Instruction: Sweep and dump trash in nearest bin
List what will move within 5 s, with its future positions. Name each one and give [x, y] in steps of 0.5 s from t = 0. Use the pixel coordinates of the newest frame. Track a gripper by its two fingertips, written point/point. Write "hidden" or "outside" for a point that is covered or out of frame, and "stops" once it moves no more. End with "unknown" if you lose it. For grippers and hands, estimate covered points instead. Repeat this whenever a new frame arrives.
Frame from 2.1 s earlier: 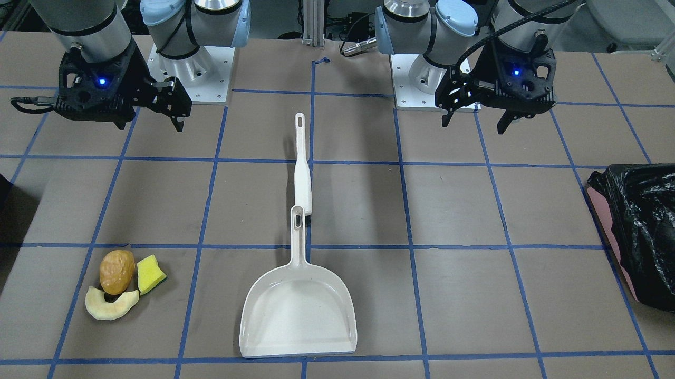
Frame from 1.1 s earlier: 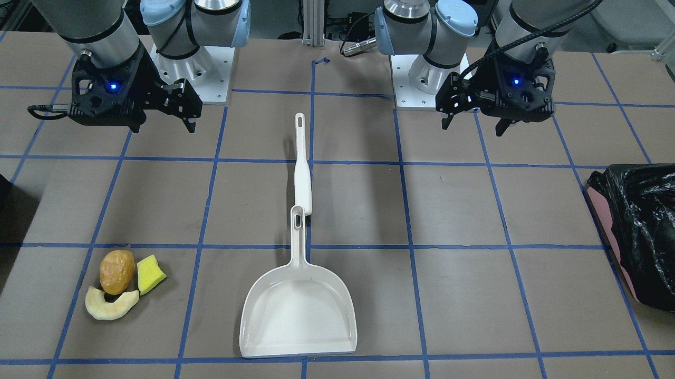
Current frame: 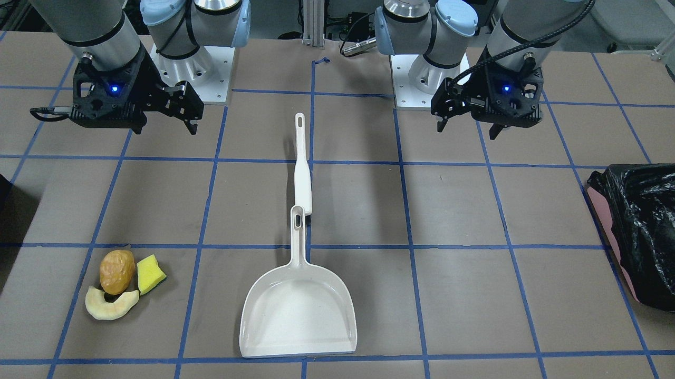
white dustpan: [298, 303] [298, 303] [298, 303] [298, 303] [298, 303] [298, 303] [298, 303] [298, 303] [298, 303] [299, 303] [254, 302]
robot's left gripper: [488, 136]/[441, 130] [464, 130]/[420, 123] [417, 130]/[376, 124] [376, 121]/[338, 115] [348, 114]/[312, 109] [333, 116]/[298, 111] [326, 126]/[291, 123] [320, 132]/[287, 129] [313, 135]/[291, 133] [307, 135]/[293, 133] [306, 134]/[296, 133]
robot's right gripper: [194, 133]/[143, 133] [218, 166]/[167, 166] [258, 211]/[210, 213] [301, 235]/[256, 240] [321, 228]/[280, 235] [314, 226]/[278, 232] [314, 226]/[281, 230] [313, 227]/[284, 230] [309, 228]/[288, 230] [305, 228]/[291, 230] [275, 226]/[259, 228]

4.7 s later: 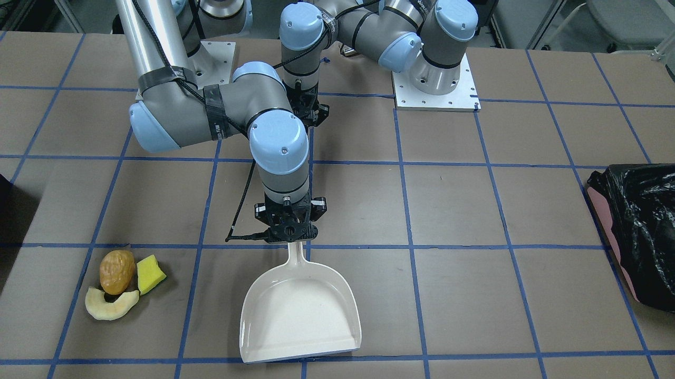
white dustpan: [299, 303] [223, 301] [147, 299] [84, 295] [65, 281] [45, 267] [31, 257] [37, 262] [44, 267] [49, 270] [54, 273]
white hand brush: hidden hidden hidden [299, 208] [268, 237] [238, 266] [210, 288] [192, 283] [174, 278] [162, 276] [150, 275]
brown oval bread roll: [117, 271] hidden hidden hidden hidden hidden [117, 271] [117, 271] [117, 271] [110, 277] [102, 283]
yellow sponge piece: [150, 274] hidden hidden hidden hidden hidden [150, 274] [149, 274] [149, 274] [139, 277] [129, 280]
pale curved peel: [111, 305] hidden hidden hidden hidden hidden [111, 305] [111, 305] [111, 305] [106, 310] [102, 315]
robot's left gripper: [306, 134]/[296, 133] [305, 135]/[295, 134] [312, 137]/[301, 137] [304, 156]/[292, 157] [262, 194]/[248, 195] [233, 221]/[220, 223] [208, 229]/[195, 231] [192, 231]/[179, 233] [175, 222]/[162, 223] [167, 212]/[154, 213] [157, 214]/[144, 215]
robot's right gripper: [301, 226]/[286, 228] [245, 227]/[228, 230] [140, 227]/[121, 235] [31, 211]/[11, 221] outside outside outside outside outside outside outside

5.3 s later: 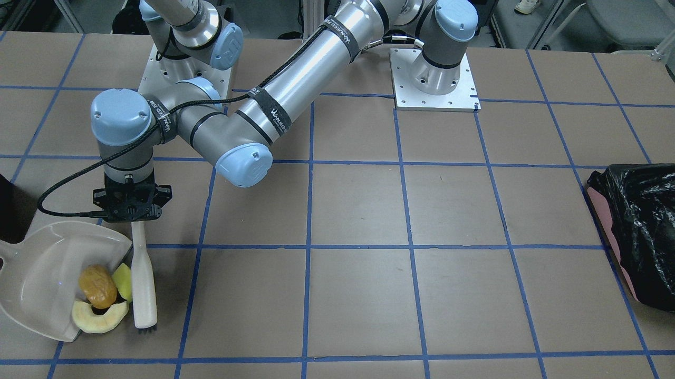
white dustpan: [56, 275] [57, 276] [58, 276] [59, 276] [61, 277] [62, 277] [64, 277] [63, 277] [62, 277] [66, 278] [69, 279]
white hand brush: [143, 274] [114, 271] [85, 248] [96, 264] [117, 290] [137, 316] [124, 328] [118, 320] [112, 309] [113, 301] [115, 293]
brown oval bread roll: [98, 286] [74, 305] [62, 310] [62, 311] [64, 311] [66, 311] [69, 312] [67, 310] [64, 308] [61, 302] [58, 296]
yellow sponge piece: [124, 281] [91, 284] [72, 281] [71, 280] [75, 281] [78, 281] [80, 282] [78, 280] [76, 278] [74, 272] [71, 267]
pale curved peel: [99, 318] [89, 333] [91, 326] [93, 324] [94, 323] [96, 322] [98, 323] [94, 320] [89, 316] [88, 309] [86, 302]
robot's left gripper: [145, 218]/[131, 220] [120, 218]/[106, 219] [91, 195]/[76, 195] [97, 182]/[83, 181] [136, 213]/[122, 211] [169, 258]/[156, 255] [167, 273]/[155, 269] [166, 275]/[154, 270] [153, 258]/[141, 254] [135, 234]/[123, 230] [135, 226]/[123, 222]

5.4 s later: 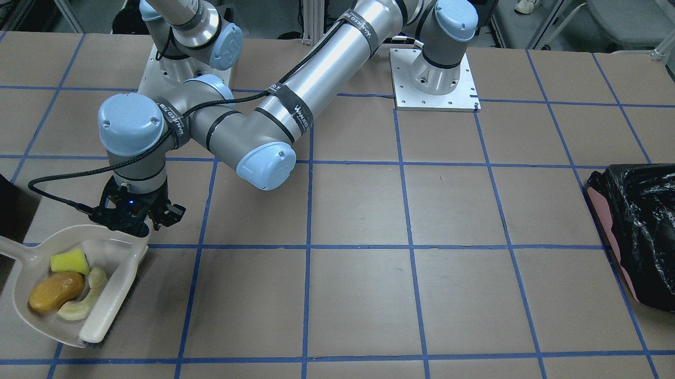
white dustpan: [72, 280] [62, 272] [30, 255] hidden hidden hidden hidden hidden hidden hidden hidden
white hand brush: [116, 286] [199, 311] [262, 277] [287, 247] [301, 220] [315, 193] [308, 184] [308, 180] [311, 179] stops
brown oval bread roll: [56, 292] [47, 285] [9, 266] hidden hidden hidden hidden hidden hidden hidden hidden
yellow sponge piece: [70, 262] [64, 253] [20, 235] hidden hidden hidden hidden hidden hidden hidden hidden
pale curved peel: [85, 297] [79, 290] [34, 273] hidden hidden hidden hidden hidden hidden hidden hidden
robot's left gripper: [158, 229]/[146, 225] [225, 244]/[211, 242] [287, 215]/[274, 212] [328, 179]/[316, 177] [339, 161]/[329, 159] [328, 146]/[317, 144] [321, 135]/[311, 133] [324, 135]/[314, 133] [326, 134]/[316, 132] stops

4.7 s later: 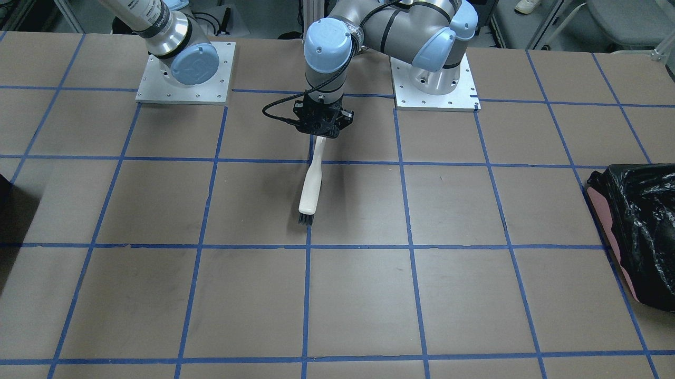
white dustpan: hidden hidden hidden hidden hidden hidden hidden [70, 320] [110, 319] [185, 318] [261, 317]
robot's left gripper: [328, 133]/[317, 131] [331, 132]/[316, 129] [342, 133]/[306, 129] [399, 146]/[356, 149] [468, 169]/[424, 175] [495, 164]/[448, 166] [492, 150]/[444, 150] [491, 144]/[443, 141] stops
robot's right gripper: outside outside outside outside outside outside outside outside [134, 238]/[113, 243] [238, 233]/[221, 234] [302, 232]/[287, 232]

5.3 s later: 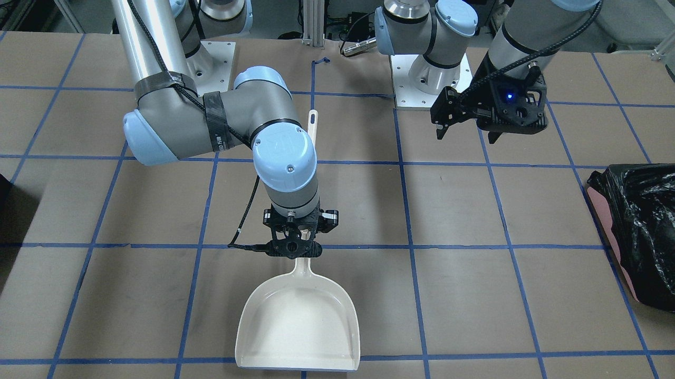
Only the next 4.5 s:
white dustpan: [298, 316] [305, 313] [306, 309] stops
robot's right gripper: [313, 234]/[298, 234] [316, 234]/[301, 234] [313, 229]/[298, 230] [311, 223]/[296, 223] [311, 224]/[297, 224] [313, 230]/[299, 231] [313, 229]/[298, 229] [312, 229]/[297, 229] [315, 228]/[296, 229] [326, 228]/[286, 230]

